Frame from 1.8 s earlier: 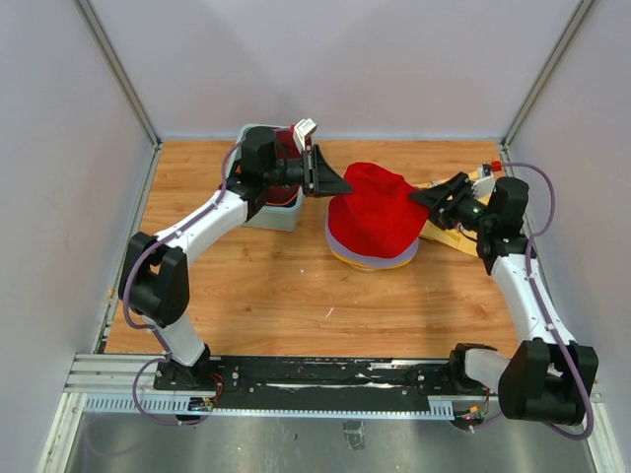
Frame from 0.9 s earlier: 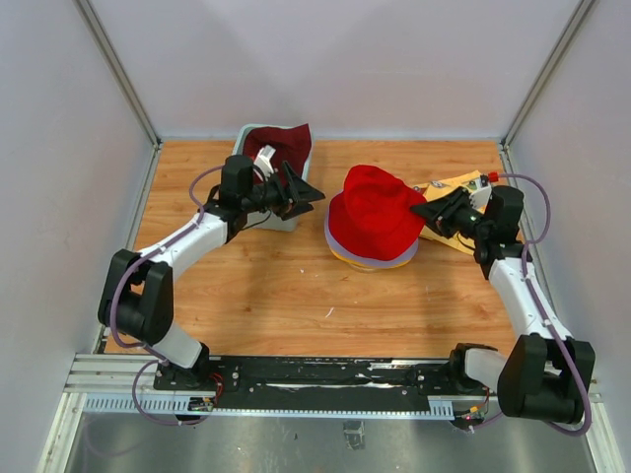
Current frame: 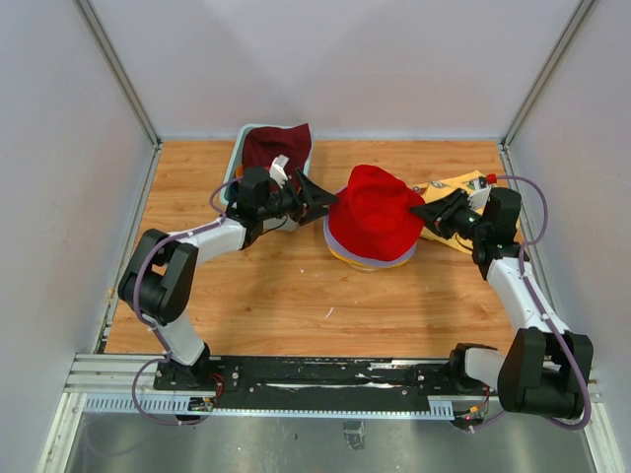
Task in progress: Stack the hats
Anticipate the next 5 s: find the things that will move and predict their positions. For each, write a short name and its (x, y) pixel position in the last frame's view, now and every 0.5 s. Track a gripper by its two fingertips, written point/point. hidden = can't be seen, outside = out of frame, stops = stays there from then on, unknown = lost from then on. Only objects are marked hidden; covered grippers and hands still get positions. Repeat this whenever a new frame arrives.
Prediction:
robot's left gripper: (329, 211)/(338, 199) (330, 211)/(339, 199) (329, 215)/(333, 210) (330, 217)/(333, 210) (335, 234)/(341, 224) (325, 248)/(330, 236) (332, 235)/(334, 224) (336, 233)/(338, 222) (338, 221)/(338, 221) (332, 226)/(332, 226) (331, 231)/(331, 231)

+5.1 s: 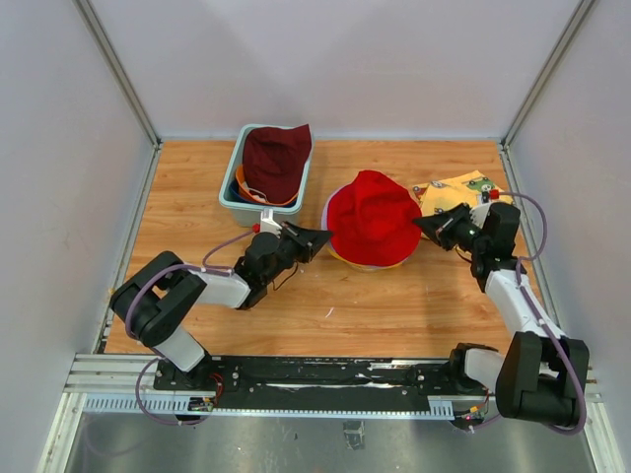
robot's left gripper: (332, 232)/(332, 232) (335, 234)/(335, 234) (336, 235)/(336, 235) (336, 235)/(336, 235) (339, 235)/(339, 235) (340, 235)/(340, 235) (340, 235)/(340, 235) (317, 247)/(326, 239) (315, 215)/(324, 204) (331, 198)/(342, 188) (337, 198)/(348, 189)
robot's right gripper: (414, 220)/(415, 221) (413, 223)/(413, 223) (413, 228)/(413, 228) (412, 230)/(412, 231) (411, 230)/(411, 231) (411, 230)/(411, 230) (412, 230)/(412, 230) (416, 231)/(421, 238) (431, 209)/(436, 218) (430, 178)/(434, 189) (414, 167)/(419, 177)

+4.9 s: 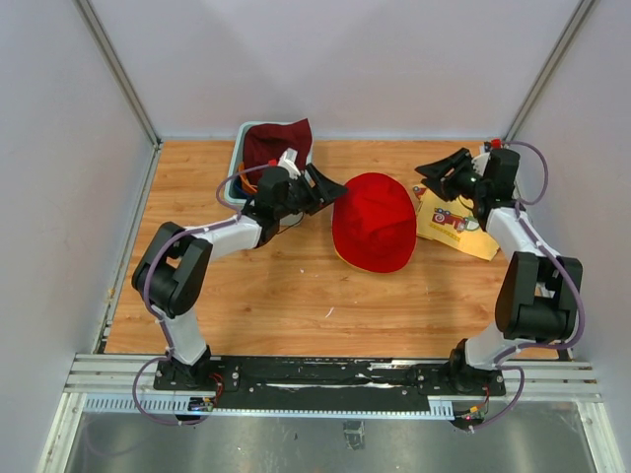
maroon bucket hat: (276, 158) (275, 158) (275, 158) (275, 158) (275, 158) (275, 158) (275, 158) (275, 158) (275, 158) (275, 158) (270, 138)
robot's left gripper: (336, 199)/(347, 189) (337, 199)/(348, 191) (332, 201)/(345, 192) (326, 204)/(340, 195) (321, 201)/(335, 192) (296, 167)/(312, 155) (247, 147)/(264, 132) (247, 162)/(265, 150) (249, 158)/(266, 147) (258, 156)/(258, 156) (247, 120)/(247, 120)
robot's right gripper: (417, 169)/(421, 179) (398, 150)/(402, 158) (366, 157)/(370, 165) (359, 175)/(364, 183) (359, 180)/(364, 188) (365, 153)/(372, 162) (376, 150)/(383, 160) stops

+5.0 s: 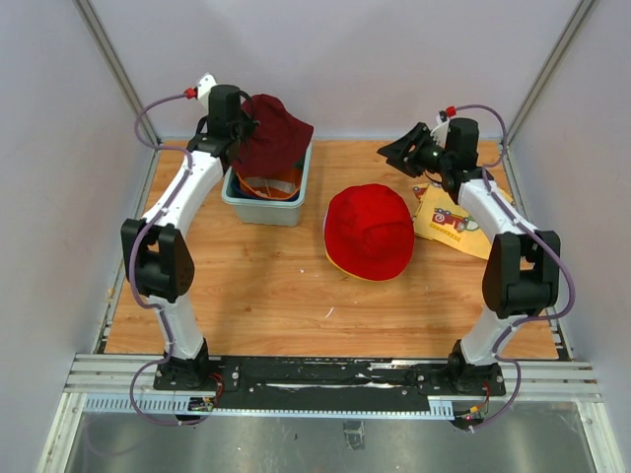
maroon bucket hat: (270, 137) (281, 123) (313, 113) (348, 135) (366, 171) (368, 202) (370, 213) (372, 217) stops
robot's left gripper: (247, 119)/(247, 119) (262, 105)/(262, 105) (296, 83)/(296, 83) (329, 105)/(329, 105) (351, 140)/(351, 140) (358, 171)/(358, 171) (354, 201)/(355, 200) (340, 200)/(351, 191) (307, 224)/(319, 212) (312, 232)/(321, 219) (320, 234)/(324, 219)
robot's right gripper: (379, 151)/(386, 160) (385, 144)/(392, 153) (391, 152)/(398, 160) (423, 160)/(431, 172) (433, 159)/(440, 172) (437, 160)/(444, 172) (435, 163)/(442, 175) (427, 174)/(435, 186) (425, 200)/(432, 212) (415, 213)/(418, 226) (414, 212)/(414, 225)

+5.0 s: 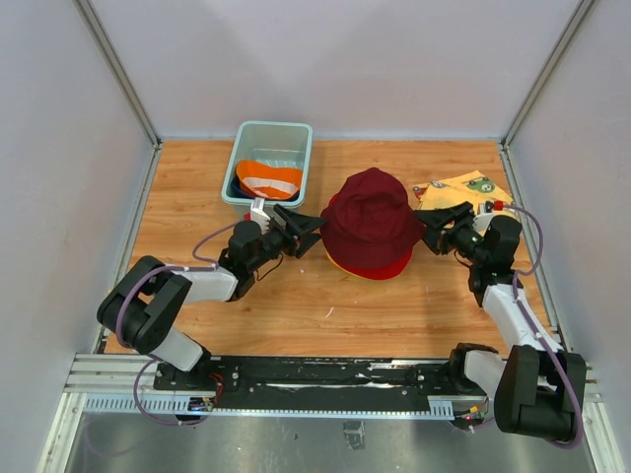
robot's left gripper: (320, 234)/(324, 219) (324, 223)/(324, 217) (324, 223)/(324, 223) (328, 229)/(328, 229) (331, 229)/(331, 229) (332, 230)/(332, 230) (331, 235)/(331, 235) (333, 239)/(333, 239) (338, 244)/(338, 244) (332, 251)/(334, 247) (314, 229)/(321, 219)
robot's right gripper: (414, 212)/(414, 225) (414, 216)/(413, 222) (412, 224)/(412, 225) (411, 230)/(411, 231) (412, 234)/(412, 234) (410, 236)/(411, 239) (415, 237)/(415, 246) (412, 249)/(412, 260) (412, 243)/(411, 253) (412, 238)/(411, 243) (412, 236)/(412, 239)

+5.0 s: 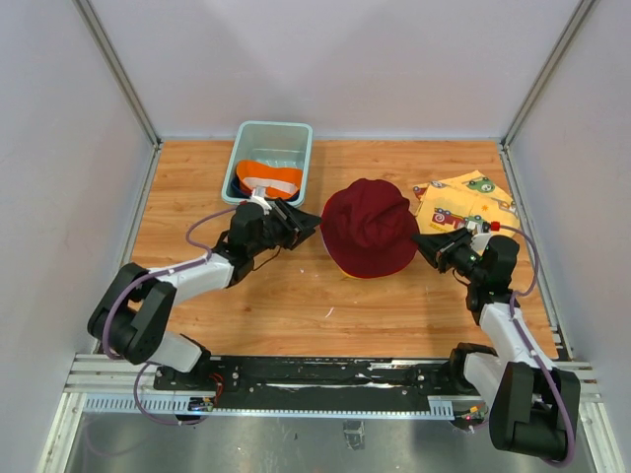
robot's left gripper: (314, 229)/(321, 218) (320, 217)/(326, 208) (325, 215)/(330, 206) (322, 213)/(327, 205) (328, 211)/(332, 205) (332, 211)/(332, 211) (329, 212)/(329, 212) (330, 214)/(330, 214) (331, 214)/(331, 214) (315, 217)/(326, 209) (302, 179)/(317, 168)
robot's right gripper: (412, 236)/(412, 239) (412, 237)/(412, 239) (412, 237)/(412, 240) (412, 237)/(412, 240) (411, 238)/(412, 240) (411, 238)/(411, 241) (410, 244)/(410, 245) (408, 247)/(408, 247) (408, 245)/(408, 247) (419, 239)/(422, 250) (424, 240)/(428, 251)

